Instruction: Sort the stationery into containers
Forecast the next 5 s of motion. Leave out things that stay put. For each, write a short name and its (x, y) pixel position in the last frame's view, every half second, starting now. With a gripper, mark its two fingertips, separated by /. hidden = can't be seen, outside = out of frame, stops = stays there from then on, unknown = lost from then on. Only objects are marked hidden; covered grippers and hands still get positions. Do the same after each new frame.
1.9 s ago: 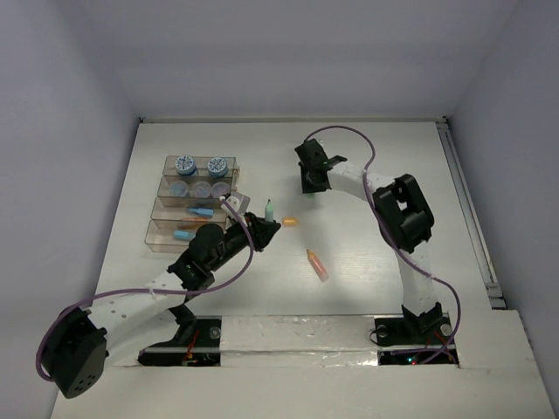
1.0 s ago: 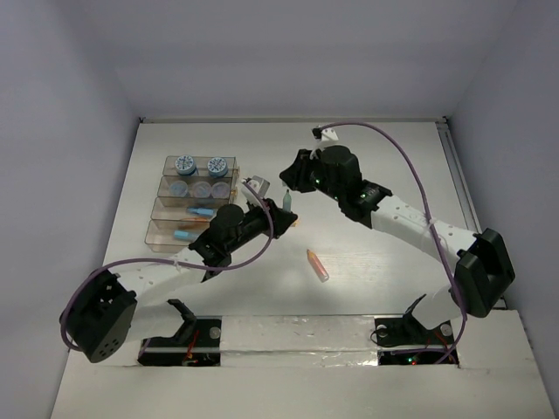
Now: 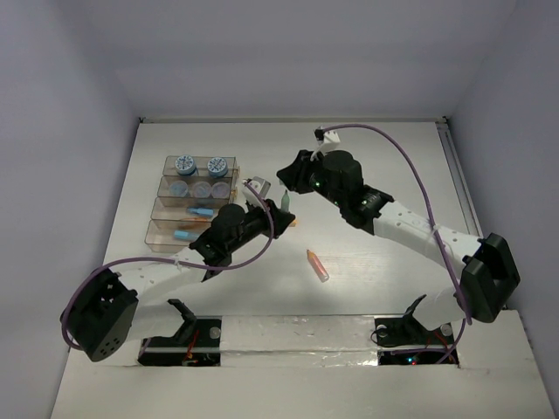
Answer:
green highlighter: (285, 206) (283, 204) (280, 206) (280, 206) (278, 206) (278, 208) (278, 215) (275, 220) (276, 218) (268, 227) (228, 220)
green cap: (282, 182) (281, 185) (280, 189) (280, 189) (279, 189) (280, 191) (282, 199) (279, 205) (279, 204) hidden hidden
left gripper: (289, 212)/(295, 216) (287, 210)/(293, 215) (286, 212)/(292, 216) (285, 213)/(291, 217) (284, 214)/(290, 218) (283, 216)/(289, 221) (281, 224)/(287, 229) (278, 229)/(284, 234) (279, 228)/(286, 234) (244, 196)/(265, 206) (180, 200)/(211, 201)
right gripper: (277, 174)/(286, 185) (276, 178)/(286, 189) (275, 184)/(285, 195) (274, 186)/(284, 196) (273, 187)/(283, 195) (275, 190)/(285, 196) (276, 198)/(286, 204) (273, 204)/(282, 210) (273, 203)/(283, 210) (263, 204)/(272, 214) (216, 200)/(226, 208)

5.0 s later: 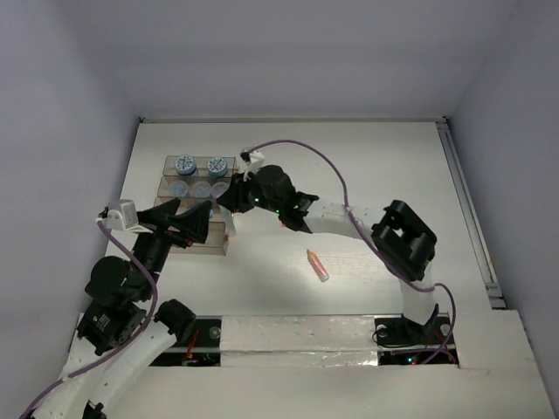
green highlighter: (228, 220) (207, 226) (205, 231) (200, 239) hidden hidden hidden (198, 241) stops
orange highlighter: (318, 265) (318, 265) (318, 265) (318, 265) (317, 263) (313, 258) (302, 237) (280, 221) (276, 221) (269, 219) (263, 218)
left gripper: (180, 200)/(211, 201) (162, 207)/(195, 204) (160, 207)/(195, 204) (185, 203)/(216, 205) (226, 205)/(256, 216) (242, 221)/(275, 238) (250, 227)/(282, 244) (255, 222)/(286, 238) (256, 219)/(285, 235) (261, 224)/(280, 234) (265, 230)/(274, 233)
right gripper: (217, 200)/(226, 208) (192, 209)/(202, 216) (194, 223)/(207, 229) (236, 237)/(254, 247) (300, 254)/(309, 262) (307, 256)/(314, 261) (297, 237)/(305, 243) (274, 219)/(284, 227) (271, 220)/(282, 229) (270, 222)/(290, 233) (269, 225)/(299, 237)

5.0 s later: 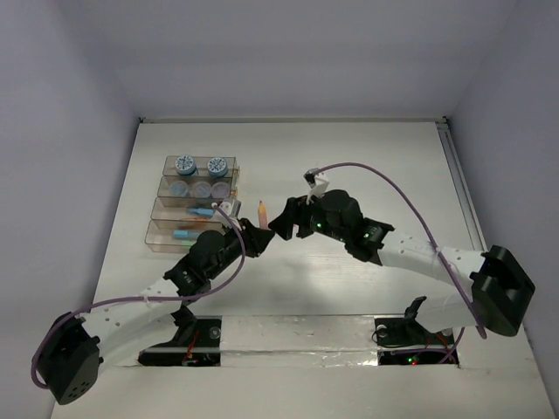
orange highlighter: (263, 218) (250, 219) (246, 219) (245, 219) (245, 220) (245, 220) (257, 221) (270, 222) (275, 220) stops
orange cap: hidden (289, 222) (289, 222) (291, 221) (292, 222) (295, 219) hidden (279, 191) (278, 191) (276, 190) (273, 193)
left gripper: (266, 230)/(274, 233) (254, 230)/(263, 232) (252, 230)/(260, 233) (250, 230)/(259, 233) (250, 230)/(259, 233) (251, 230)/(259, 233) (261, 233)/(270, 235) (273, 232)/(281, 236) (278, 231)/(286, 235) stops
right gripper: (269, 225)/(299, 237) (288, 219)/(305, 230) (283, 220)/(294, 223) (286, 227)/(296, 223) (287, 226)/(297, 221) (290, 222)/(298, 220) (289, 193)/(300, 203) (278, 191)/(289, 201) (271, 192)/(282, 201) (269, 190)/(279, 199) (266, 193)/(277, 202)

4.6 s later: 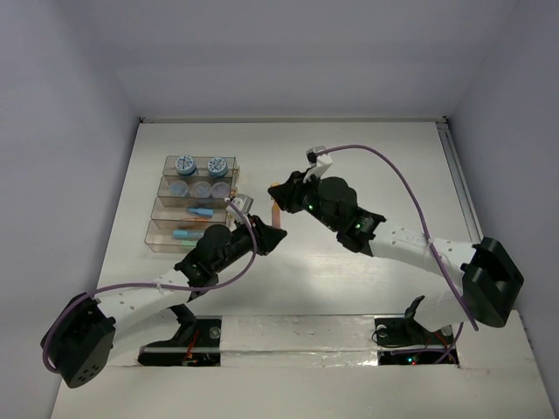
orange highlighter: (276, 217) (274, 216) (272, 216) (267, 218) (265, 219) (264, 224) (262, 227) (262, 229) (264, 213) (246, 204) (206, 228)
orange cap: (275, 189) (273, 193) (271, 197) (266, 201) (266, 202) (267, 207) (266, 211) (266, 212) (267, 196) (243, 188) (193, 215)
left gripper: (279, 229)/(287, 232) (277, 228)/(285, 231) (275, 227)/(283, 230) (271, 230)/(278, 233) (266, 231)/(273, 236) (265, 236)/(272, 241) (264, 240)/(271, 245) (256, 230)/(270, 242) (231, 210)/(257, 224) (189, 208)/(220, 208) (148, 210)/(184, 204)
right gripper: (268, 189)/(279, 199) (266, 194)/(276, 203) (263, 198)/(273, 206) (259, 201)/(270, 209) (259, 202)/(270, 209) (260, 206)/(270, 213) (259, 210)/(270, 217) (259, 212)/(270, 219) (259, 196)/(270, 204) (238, 189)/(247, 192) (190, 220)/(197, 214)

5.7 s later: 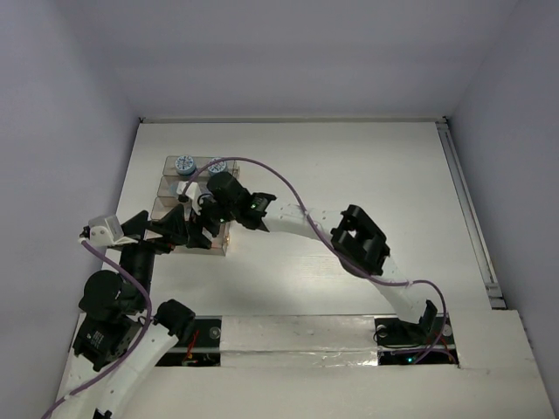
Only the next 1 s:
left gripper: (146, 210)/(182, 205) (155, 207)/(190, 202) (187, 193)/(221, 196)
right gripper: (189, 243)/(210, 248) (228, 221)/(250, 239) (383, 201)/(411, 195)

